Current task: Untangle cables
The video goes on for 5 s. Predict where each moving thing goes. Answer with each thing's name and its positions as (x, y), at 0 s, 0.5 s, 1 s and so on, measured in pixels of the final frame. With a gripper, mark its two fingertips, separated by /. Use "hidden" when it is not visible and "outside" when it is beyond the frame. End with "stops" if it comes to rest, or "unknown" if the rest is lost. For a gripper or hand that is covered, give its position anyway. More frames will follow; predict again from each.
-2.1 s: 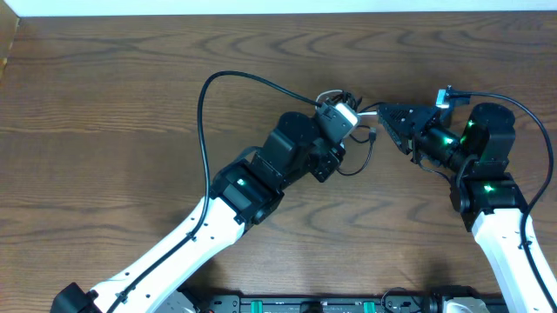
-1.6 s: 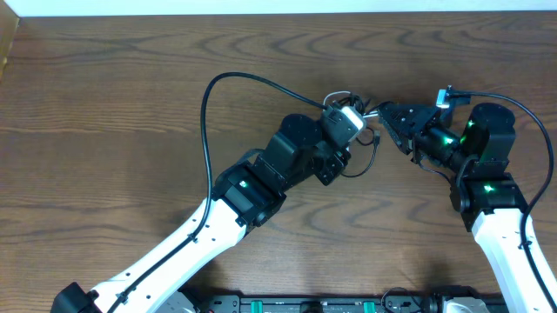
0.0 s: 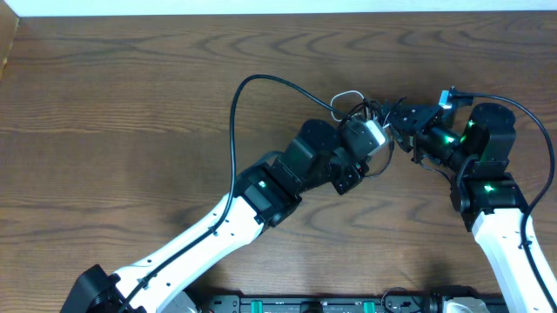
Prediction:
black cable: (372, 132) (368, 138) (366, 143) (368, 138) (371, 131) (374, 128) (374, 127) (373, 125) (369, 121) (351, 117) (313, 115)
white cable: (361, 120) (364, 128) (367, 132) (365, 123) (364, 119) (366, 119) (367, 116) (367, 115) (364, 107) (358, 104) (329, 119)
robot's left gripper: (376, 147)/(377, 149) (374, 145)/(376, 147) (316, 104)/(340, 121) (311, 105)/(335, 122) (342, 120)/(371, 155) (365, 132)/(389, 172) (356, 128)/(385, 164) (348, 124)/(384, 149) (364, 136)/(366, 137) (320, 139)/(322, 140) (280, 128)/(282, 129)
robot's right gripper: (382, 108)/(382, 112) (382, 110)/(382, 110) (373, 120)/(373, 120) (372, 99)/(372, 99) (379, 101)/(379, 101) (383, 97)/(383, 97) (382, 92)/(382, 92) (381, 91)/(381, 91) (381, 89)/(381, 89) (400, 83)/(400, 83) (427, 75)/(427, 75)

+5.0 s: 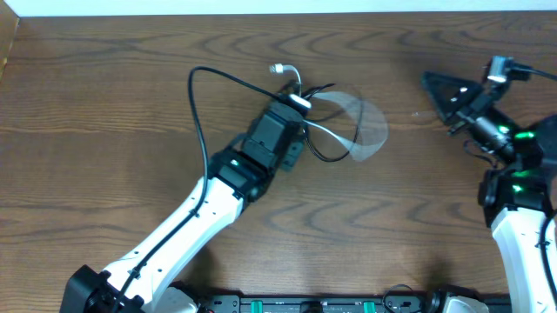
black cable: (313, 115) (298, 117) (346, 117) (366, 123) (379, 132) (384, 131) (382, 132) (378, 129) (374, 129) (364, 134) (353, 136)
white cable: (329, 119) (280, 131) (323, 128) (345, 137) (361, 149) (368, 150) (367, 146) (374, 143) (356, 142) (315, 138) (320, 131)
robot's left gripper: (280, 128)/(282, 129) (271, 119)/(272, 120) (324, 115)/(325, 116) (354, 122)/(355, 123) (369, 134)/(370, 136) (372, 142)/(373, 144) (347, 137)/(348, 139) (331, 149)/(332, 150) (297, 143)/(298, 145) (285, 128)/(286, 129) (310, 106)/(312, 107)
robot's right gripper: (427, 75)/(427, 75) (465, 73)/(465, 73) (424, 92)/(418, 107) (378, 106)/(378, 119) (375, 107)/(378, 119) (377, 113)/(377, 113) (379, 111)/(379, 111) (400, 104)/(400, 104) (439, 101)/(439, 101) (458, 97)/(455, 101) (454, 100)/(442, 114)

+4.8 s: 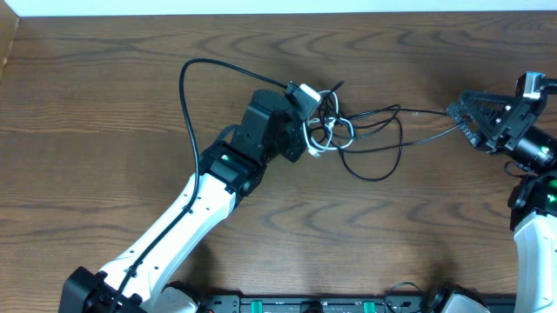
black cable: (362, 132) (339, 143) (334, 145) (334, 144) (328, 149) (328, 151) (332, 157) (333, 161) (330, 162) (327, 162) (324, 159)
white cable: (326, 130) (310, 134) (307, 134) (306, 134) (311, 126) (311, 130) (319, 137) (324, 142) (321, 146) (313, 158) (304, 170)
robot's left gripper: (304, 115)/(306, 116) (315, 92)/(317, 93) (314, 91)/(316, 92) (321, 80)/(322, 81) (333, 71)/(335, 72) (336, 76)/(338, 77) (355, 89)/(356, 90) (360, 92)/(362, 93) (346, 92)/(347, 93) (308, 101)/(309, 102) (279, 101)/(281, 102)
robot's right gripper: (460, 97)/(449, 108) (420, 115)/(413, 143) (368, 143)/(379, 169) (366, 129)/(378, 138) (341, 156)/(355, 133) (334, 162)/(348, 125) (325, 166)/(337, 126) (329, 149)/(333, 139) (331, 143)/(331, 143) (330, 138)/(330, 138) (329, 139)/(329, 139)

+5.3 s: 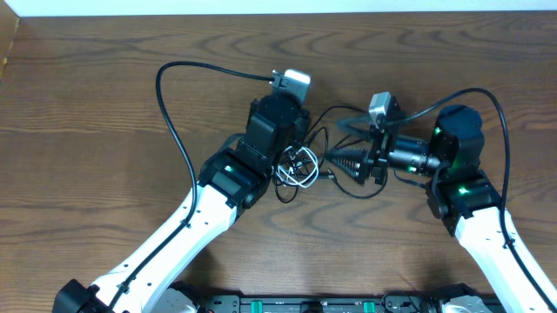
black cable: (323, 157) (320, 156) (316, 155) (313, 153) (313, 152) (313, 152) (313, 151) (313, 150) (312, 149) (311, 148) (307, 146)
white cable: (298, 167) (296, 165) (291, 166) (285, 162) (284, 161) (283, 159) (282, 158) (282, 158) (281, 157) stops
robot's left gripper: (293, 94)/(294, 94) (313, 85)/(315, 86) (294, 93)/(296, 93) (292, 94)/(293, 95) (292, 94)/(293, 95) (296, 94)/(298, 94) (295, 94)/(297, 94) (300, 91)/(302, 91) (308, 94)/(310, 94) stops
robot's right gripper: (326, 155)/(337, 125) (323, 179)/(338, 139) (291, 188)/(302, 149) (285, 151)/(285, 151) (289, 146)/(289, 146) (286, 153)/(294, 138) (295, 162)/(298, 150) (287, 169)/(288, 153) (281, 172)/(282, 156) (273, 156)/(274, 144) (274, 147)/(274, 147)

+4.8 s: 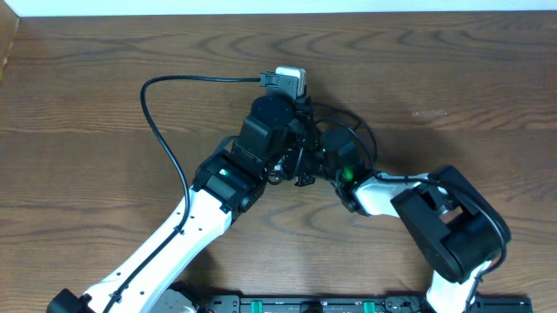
black cable: (311, 148) (302, 143) (292, 139) (276, 139) (261, 142) (252, 146) (252, 146) (253, 146) (257, 145) (260, 143) (303, 131)
white cable: (278, 156) (275, 153) (268, 147) (257, 144) (241, 145) (228, 149) (227, 150) (225, 150) (225, 149) (225, 149) (290, 131)
robot's left gripper: (307, 97)/(309, 97) (290, 92)/(292, 93) (247, 81)/(249, 81) (147, 75)/(149, 74) (28, 115)/(30, 114) (60, 138)/(61, 136) (106, 136)/(107, 135) (121, 136)/(123, 135) (121, 137)/(123, 136) (123, 139)/(124, 138) (117, 141)/(118, 140)
robot's right gripper: (273, 152)/(273, 152) (273, 141)/(275, 136) (311, 141)/(311, 141) (343, 125)/(343, 125) (341, 126)/(341, 126) (320, 129)/(324, 125) (267, 157)/(280, 144) (247, 179)/(272, 161) (232, 179)/(255, 160) (253, 161)/(253, 161) (360, 94)/(360, 94)

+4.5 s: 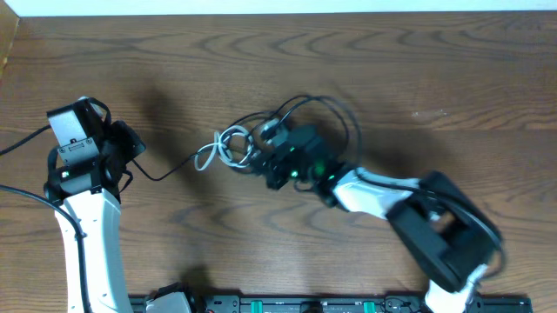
black cable: (260, 143) (303, 131) (345, 119) (376, 110) (362, 121) (349, 128) (350, 127) (353, 125) (350, 124) stops
white cable: (225, 149) (290, 131) (356, 113) (406, 102) (390, 115) (378, 125) (394, 121) (399, 112) (393, 111) (389, 112) (385, 113)
robot's left gripper: (123, 139)/(124, 138) (117, 141)/(118, 140) (77, 156)/(78, 154) (19, 188)/(20, 187) outside outside outside (82, 159)/(105, 132) (210, 126)/(242, 141) (291, 139)/(308, 171) (323, 140)/(335, 174)
robot's right gripper: (253, 161)/(253, 161) (360, 94)/(360, 94) (449, 88)/(449, 88) (464, 90)/(464, 90) (457, 94)/(457, 94) (451, 99)/(451, 99) (453, 99)/(453, 99) (444, 96)/(444, 96) (439, 96)/(439, 96) (433, 96)/(433, 96) (426, 96)/(426, 96)

